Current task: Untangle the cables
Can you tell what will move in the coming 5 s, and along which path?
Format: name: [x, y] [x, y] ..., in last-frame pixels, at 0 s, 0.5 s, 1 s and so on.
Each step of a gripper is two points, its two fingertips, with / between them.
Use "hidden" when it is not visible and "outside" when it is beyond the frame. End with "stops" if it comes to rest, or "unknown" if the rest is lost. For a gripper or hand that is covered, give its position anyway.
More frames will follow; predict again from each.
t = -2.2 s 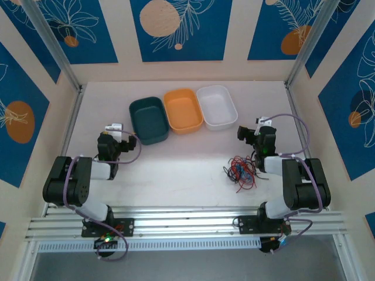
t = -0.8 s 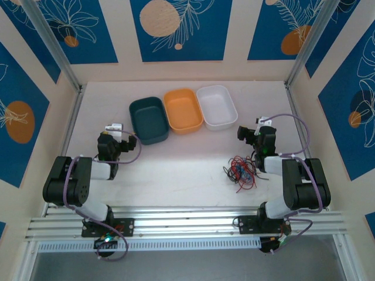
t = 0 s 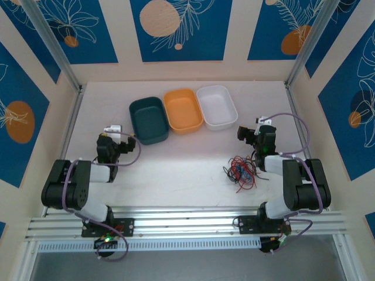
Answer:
black cable: [237, 167] [237, 167] [237, 167] [235, 167] [227, 164] [212, 162] [195, 162] [189, 162] stops
black cable: [233, 173] [233, 173] [233, 173] [232, 173] [225, 169] [209, 166] [191, 167] [181, 170] [178, 172] stops
long black cable: [247, 172] [247, 172] [247, 172] [246, 172] [239, 171] [223, 169] [207, 168] [201, 169] stops
red cable: [243, 172] [243, 172] [243, 172] [243, 172] [235, 171] [219, 168] [200, 165] [195, 165] stops
blue cable: [243, 172] [243, 172] [243, 172] [242, 172] [235, 171] [219, 168] [202, 167] [197, 167] stops
robot's left gripper: [110, 134]/[130, 135] [99, 129]/[120, 127] [137, 138]/[156, 140] [147, 139]/[165, 140] [151, 137]/[170, 138] [152, 137]/[170, 138] [150, 135]/[169, 135] [157, 137]/[172, 138] [157, 152]/[173, 154] [160, 160]/[176, 161] [164, 164]/[177, 163]
robot's right gripper: [245, 128]/[264, 130] [259, 119]/[279, 127] [247, 150]/[263, 159] [241, 173]/[254, 182] [234, 169]/[238, 172] [206, 160]/[206, 160] [198, 156]/[199, 156] [207, 154]/[211, 156] [200, 154]/[207, 154] [197, 160]/[204, 160] [194, 162]/[201, 161]

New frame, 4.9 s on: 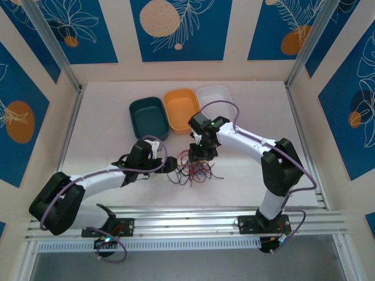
black cable: [189, 163] [189, 163] [189, 163] [189, 159] [188, 148] [188, 134] [187, 115] [192, 92] [204, 77] [216, 69] [222, 82]
black cable: [178, 173] [178, 173] [177, 173] [176, 170] [176, 165] stops
robot's left gripper: [163, 163]/[177, 163] [166, 165]/[178, 165] [170, 165]/[177, 165] [173, 160]/[177, 160] [174, 150]/[177, 150] [175, 149]/[179, 148] [176, 146]/[180, 146] [176, 145]/[181, 145] [172, 141]/[181, 142] [161, 140]/[178, 142] [156, 141]/[174, 143]
robot's right gripper: [194, 162]/[201, 161] [195, 162]/[201, 161] [197, 161]/[200, 161] [196, 153]/[197, 153] [196, 134]/[196, 134] [194, 119]/[194, 119] [200, 97]/[200, 97] [207, 81]/[207, 81] [217, 50]/[217, 50] [225, 44]/[225, 44] [231, 62]/[231, 62]

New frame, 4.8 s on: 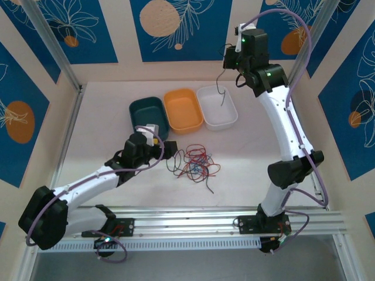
black cable: [223, 73] [219, 95] [218, 104] [217, 106] stops
robot's left gripper: [158, 141]/[175, 143] [155, 142]/[173, 144] [154, 143]/[172, 145] [154, 146]/[172, 147] [154, 146]/[172, 148] [155, 146]/[173, 147] [157, 146]/[175, 146] [144, 153]/[162, 147] [138, 157]/[157, 150] [138, 157]/[157, 150] [146, 155]/[164, 150]
robot's right gripper: [233, 51]/[233, 51] [228, 76]/[228, 76] [226, 92]/[226, 92] [226, 109]/[226, 109] [220, 115]/[222, 115] [215, 116]/[223, 116] [218, 112]/[229, 113] [186, 144]/[195, 145] [176, 154]/[185, 154] [173, 152]/[177, 152] [174, 148]/[174, 148]

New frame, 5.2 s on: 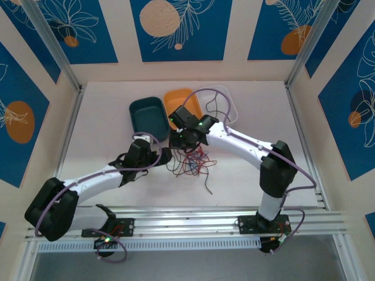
black cable: [176, 159] [180, 148] [185, 134] [187, 118] [193, 107] [205, 101] [219, 101] [224, 103] [223, 106] [222, 108] [221, 110]
red cable: [195, 160] [194, 158] [194, 158] [190, 159] [187, 162] [185, 164] stops
blue cable: [195, 163] [194, 159] [192, 158] [189, 160] [186, 161] stops
robot's left gripper: [151, 155]/[168, 152] [160, 153]/[176, 151] [162, 151]/[177, 149] [163, 152]/[178, 150] [164, 153]/[179, 151] [160, 149]/[176, 147] [147, 148]/[165, 145] stops
robot's right gripper: [174, 145]/[174, 145] [175, 134]/[175, 134] [182, 122]/[182, 122] [183, 108]/[183, 108] [189, 95]/[189, 95] [204, 76]/[204, 76] [215, 74]/[215, 74] [220, 77]/[220, 77] [213, 82]/[213, 82] [207, 90]/[207, 90] [208, 98]/[208, 98]

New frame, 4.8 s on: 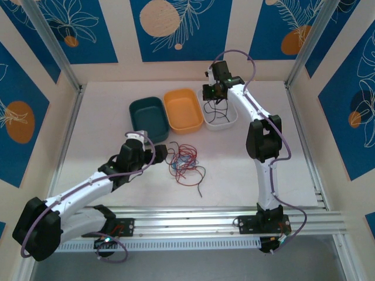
long black cable: [189, 169] [189, 169] [189, 169] [189, 169] [189, 169] [189, 169] [189, 169] [188, 167] [185, 165] [182, 163] [181, 157]
robot's left gripper: [145, 150]/[163, 148] [145, 149]/[163, 147] [145, 150]/[164, 147] [145, 150]/[163, 147] [146, 150]/[164, 147] [153, 152]/[169, 149] [165, 145]/[174, 143] [166, 150]/[174, 148] [170, 152]/[175, 151] [171, 145]/[171, 145] [173, 138]/[173, 138]
robot's right gripper: [207, 95]/[207, 95] [208, 101]/[208, 101] [207, 105]/[209, 105] [202, 106]/[209, 106] [200, 106]/[210, 106] [204, 133]/[216, 133] [205, 139]/[227, 142] [206, 138]/[227, 142] [205, 139]/[226, 143] [205, 136]/[226, 140] [199, 127]/[214, 131]

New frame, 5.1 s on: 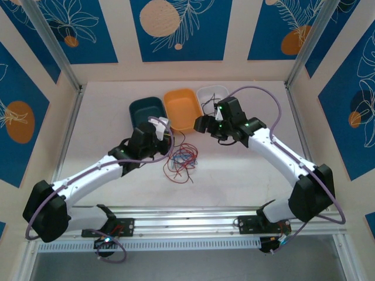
long black cable: [180, 156] [181, 156] [182, 156] [183, 153] [187, 148] [197, 129] [205, 114] [214, 100] [220, 81] [227, 59] [226, 71]
blue cable: [184, 159] [184, 159] [184, 159] [184, 159] [185, 159] [190, 159] [194, 158] [194, 159] stops
robot's left gripper: [174, 138]/[174, 138] [176, 139]/[176, 139] [177, 138]/[177, 138] [177, 143]/[177, 143] [176, 148]/[180, 149] [175, 150]/[182, 151] [174, 153]/[182, 155] [173, 154]/[181, 156] [167, 149]/[183, 153] [155, 143]/[174, 147] [151, 144]/[170, 147]
robot's right gripper: [197, 126]/[210, 131] [189, 136]/[197, 140] [181, 140]/[185, 142] [192, 135]/[192, 135] [209, 120]/[209, 120] [226, 97]/[226, 97] [233, 78]/[233, 78] [236, 60]/[236, 60] [243, 35]/[243, 35] [248, 20]/[248, 20] [241, 32]/[241, 32]

